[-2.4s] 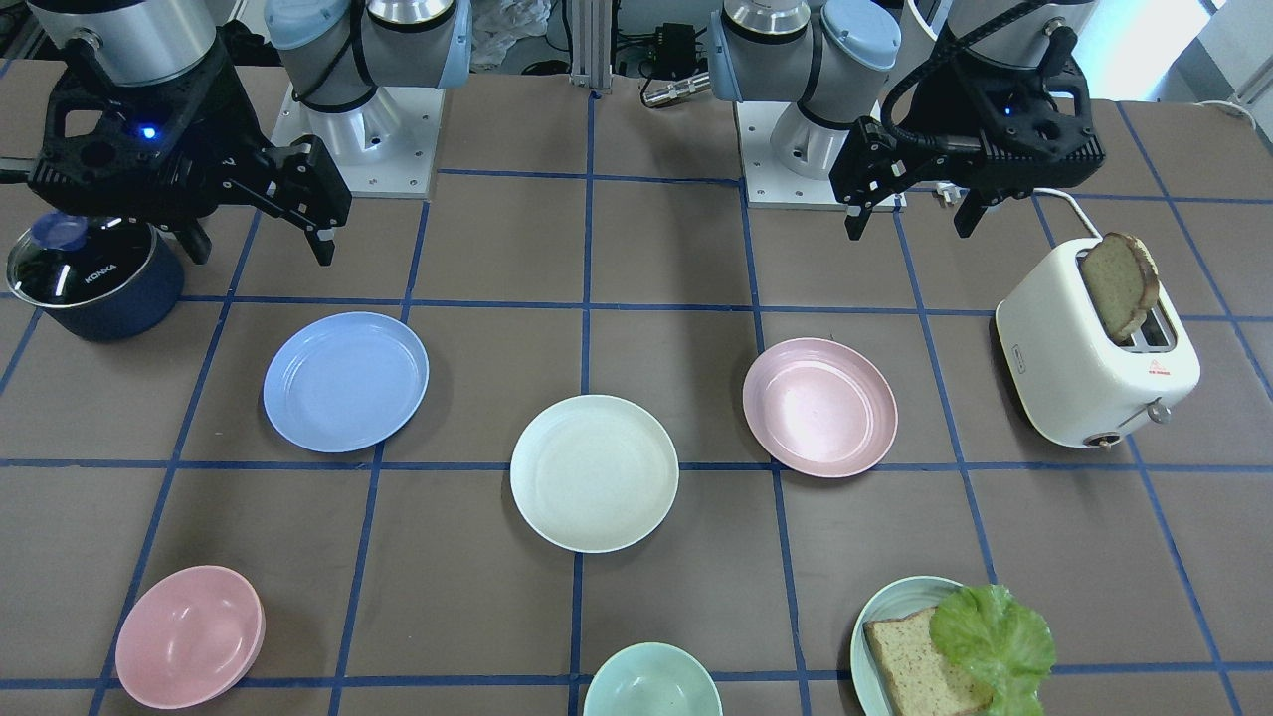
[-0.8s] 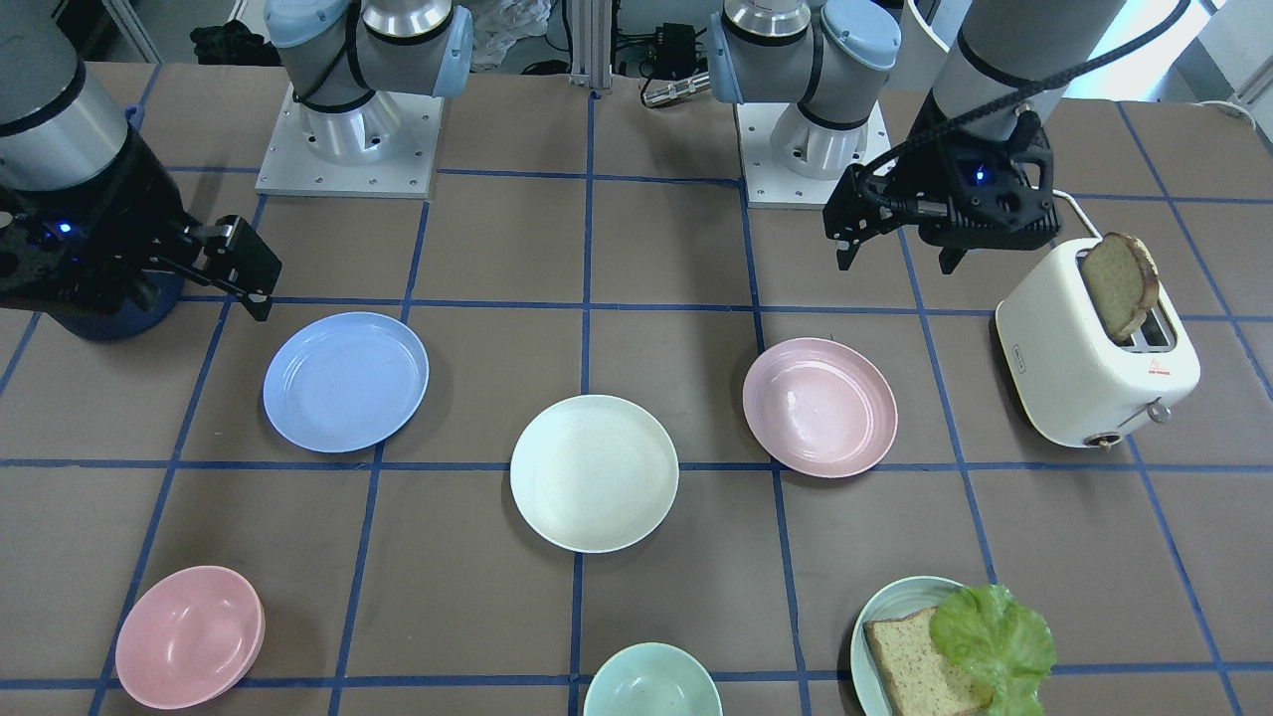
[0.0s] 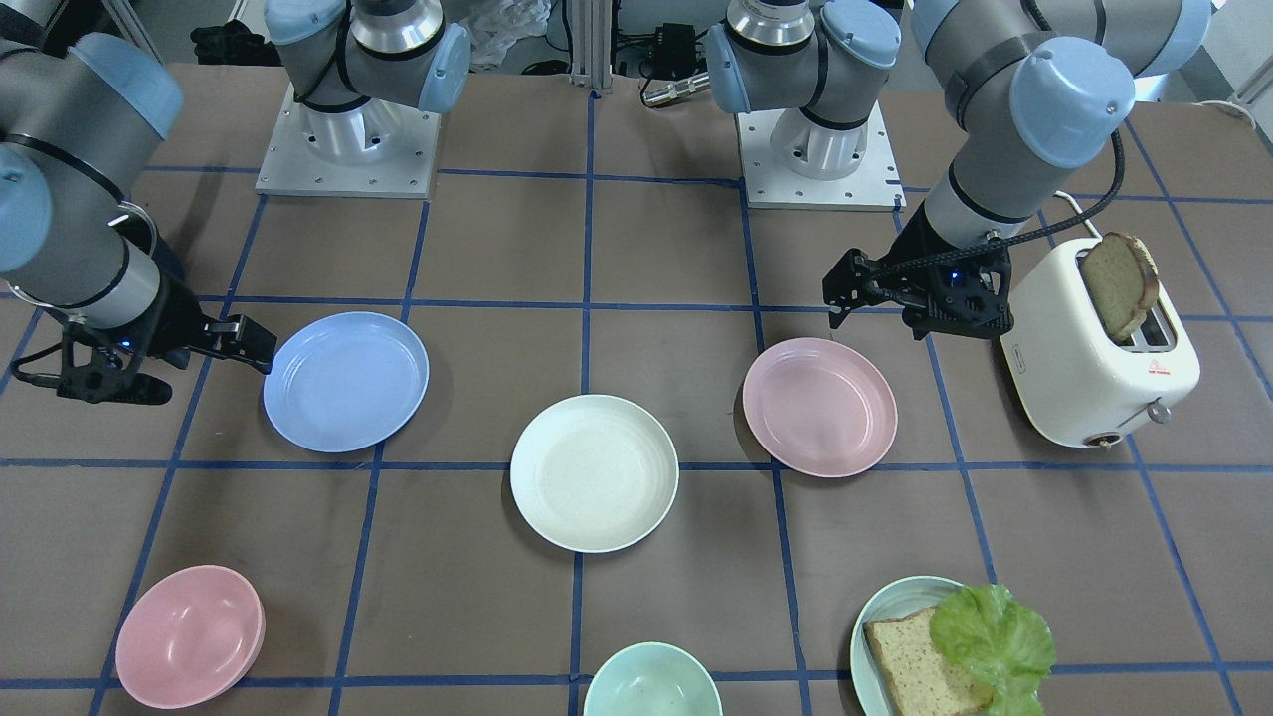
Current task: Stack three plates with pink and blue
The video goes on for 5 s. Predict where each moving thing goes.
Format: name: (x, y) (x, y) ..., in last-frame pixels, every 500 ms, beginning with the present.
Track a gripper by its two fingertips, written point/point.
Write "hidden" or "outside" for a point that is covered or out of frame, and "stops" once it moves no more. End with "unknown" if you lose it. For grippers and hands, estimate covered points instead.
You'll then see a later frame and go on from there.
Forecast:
pink plate: (820, 408) (820, 408) (820, 408) (820, 408) (820, 408) (820, 408) (824, 410) (830, 414) (832, 424) (834, 433) (789, 441)
robot's left gripper: (911, 333)/(835, 323) (870, 345)/(795, 341) (802, 363)/(740, 364) (778, 380)/(727, 383) (773, 393)/(736, 396) (759, 396)/(728, 399) (752, 405)/(732, 407) (756, 414)/(753, 414) (760, 418)/(758, 419) (748, 428)/(745, 428) (697, 435)/(695, 435)
robot's right gripper: (258, 361)/(180, 357) (292, 371)/(222, 371) (302, 373)/(235, 373) (309, 371)/(249, 371) (291, 377)/(242, 375) (295, 377)/(252, 375) (284, 376)/(272, 376) (277, 376)/(274, 376) (268, 379)/(265, 379) (258, 378)/(255, 378) (257, 379)/(254, 379)

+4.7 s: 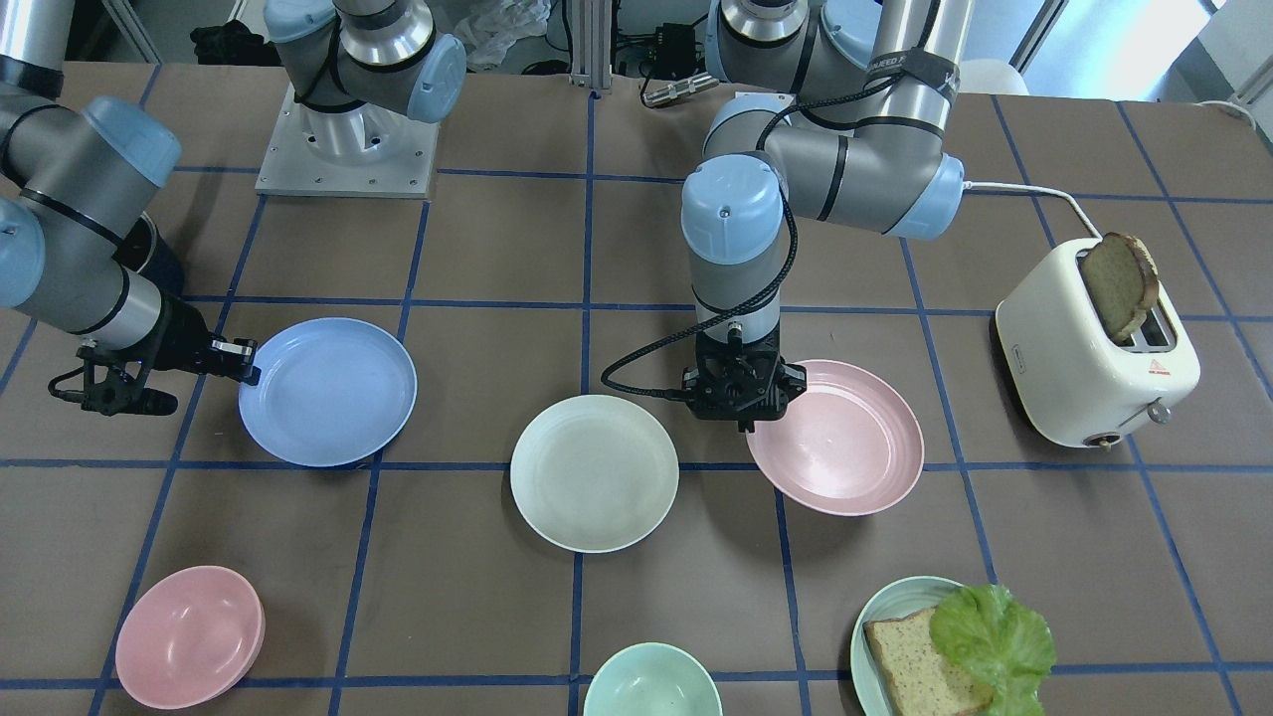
pink plate: (835, 438) (750, 445) (666, 452) (618, 461) (609, 458) (602, 455) (598, 455) (595, 459) (593, 463) stops
robot's left gripper: (731, 430)/(729, 430) (658, 439)/(656, 439) (580, 441)/(577, 441) (532, 450)/(529, 449) (507, 459)/(505, 459) (516, 452)/(513, 452) (520, 444)/(518, 444) (512, 455)/(509, 455) (513, 459)/(511, 459) (513, 461)/(511, 461) (529, 457)/(487, 457)
robot's right gripper: (257, 378)/(254, 378) (257, 379)/(254, 378) (257, 379)/(254, 378) (253, 379)/(250, 379) (236, 379)/(233, 379) (236, 377)/(234, 376) (243, 378)/(240, 377) (238, 380)/(235, 379) stops

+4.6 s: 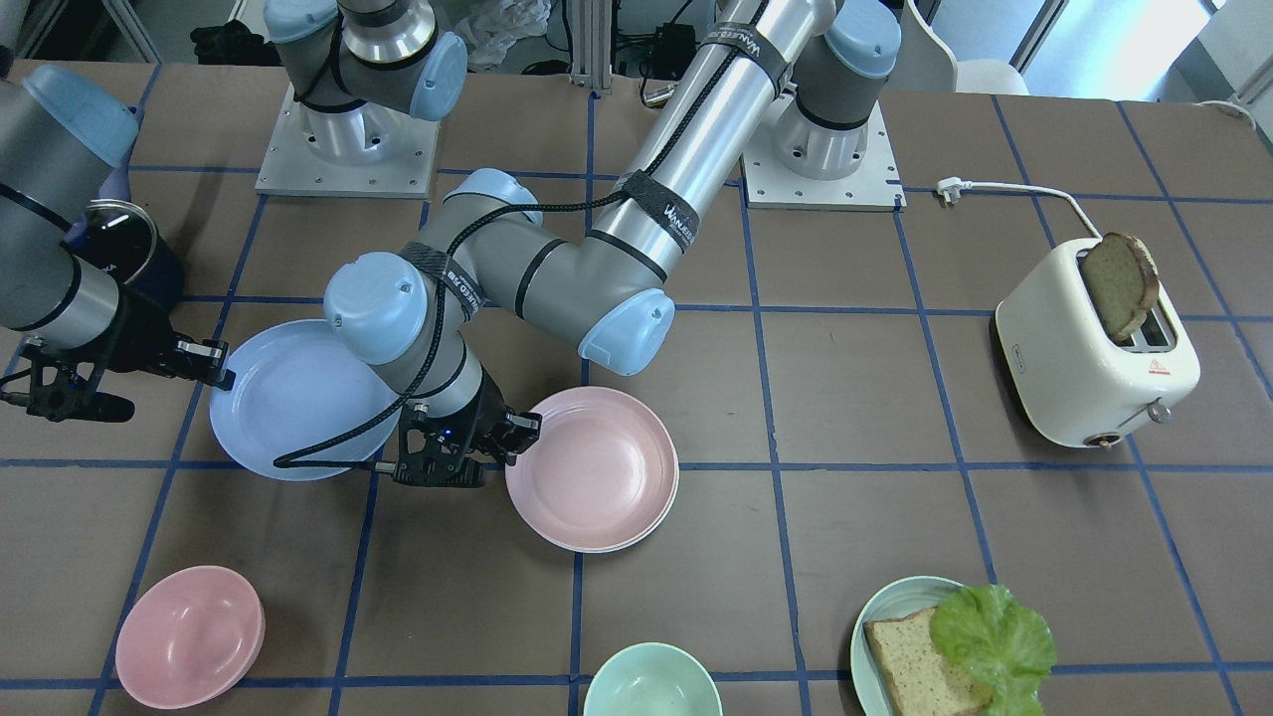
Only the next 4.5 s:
blue plate: (306, 400) (343, 406) (380, 411) (417, 417) (470, 428) (512, 439) (550, 450) (579, 459) (584, 463) (590, 467)
robot's left gripper: (512, 461)/(509, 461) (535, 454)/(480, 453) (556, 415)/(475, 415) (641, 368)/(549, 368) (777, 309)/(673, 307) (877, 244)/(767, 240) (889, 212)/(787, 206) (877, 210)/(784, 204) (871, 197)/(777, 189) (888, 197)/(794, 191)
robot's right gripper: (232, 382)/(229, 382) (233, 383)/(230, 382) (277, 388)/(274, 387) (331, 392)/(328, 391) (395, 397)/(392, 396) (474, 412)/(471, 411) (497, 421)/(494, 420) (512, 420)/(509, 419) (515, 436)/(467, 423) (456, 452)/(372, 441)

